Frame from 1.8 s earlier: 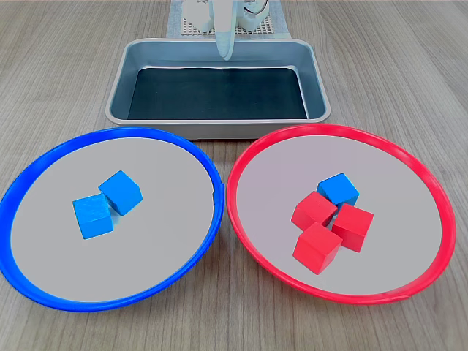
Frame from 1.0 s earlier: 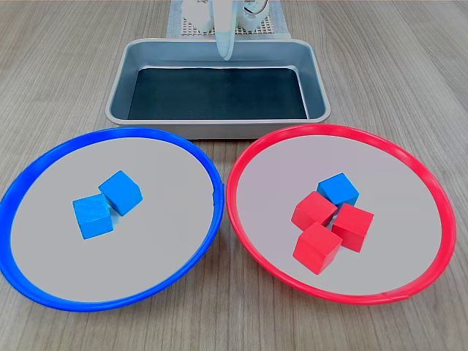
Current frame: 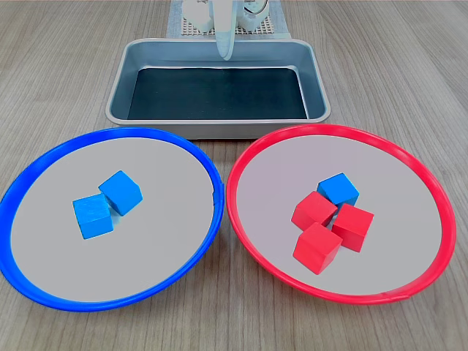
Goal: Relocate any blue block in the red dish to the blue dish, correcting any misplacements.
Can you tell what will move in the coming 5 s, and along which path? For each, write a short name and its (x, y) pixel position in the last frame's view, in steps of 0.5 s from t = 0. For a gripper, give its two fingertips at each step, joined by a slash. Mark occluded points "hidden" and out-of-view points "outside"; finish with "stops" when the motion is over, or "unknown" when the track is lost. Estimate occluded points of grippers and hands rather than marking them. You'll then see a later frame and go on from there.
blue block: (338, 192) (338, 192) (338, 192) (338, 192) (338, 192) (338, 192) (338, 192) (338, 192) (338, 192) (331, 188) (326, 187)
white gripper: (227, 59)/(224, 56) (227, 59)/(225, 56) (228, 47)/(226, 43) (248, 28)/(247, 22) (290, 70)/(293, 66) (307, 147)/(325, 161) (325, 168)/(356, 196) (315, 163)/(343, 187) (326, 178)/(363, 209) (316, 178)/(348, 203) (318, 176)/(349, 203)

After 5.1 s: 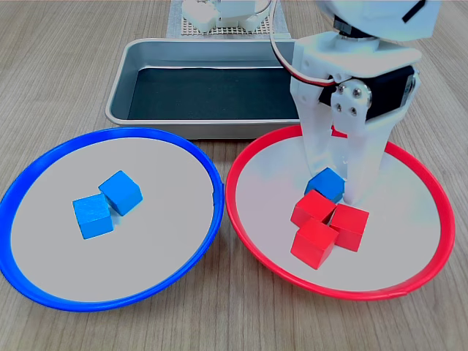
blue block: (325, 187) (325, 189) (322, 184) (409, 145) (213, 112) (143, 159) (145, 191) (139, 219) (128, 229) (124, 230) (124, 230)
white gripper: (319, 175)/(350, 203) (309, 180)/(339, 207) (309, 179)/(331, 205) (391, 145)/(421, 164) (204, 121)/(195, 129) (146, 155)/(126, 178) (145, 186)/(128, 212) (140, 198)/(128, 226) (144, 164)/(133, 185) outside outside

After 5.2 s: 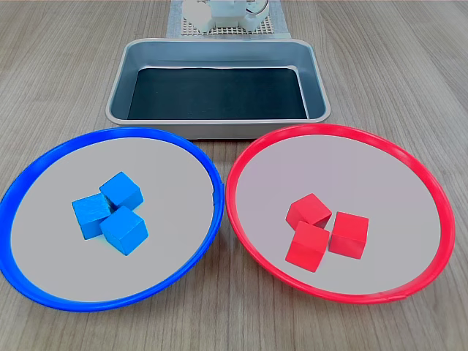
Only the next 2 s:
white gripper: outside (234, 48)/(233, 43) (232, 61)/(231, 58) stops

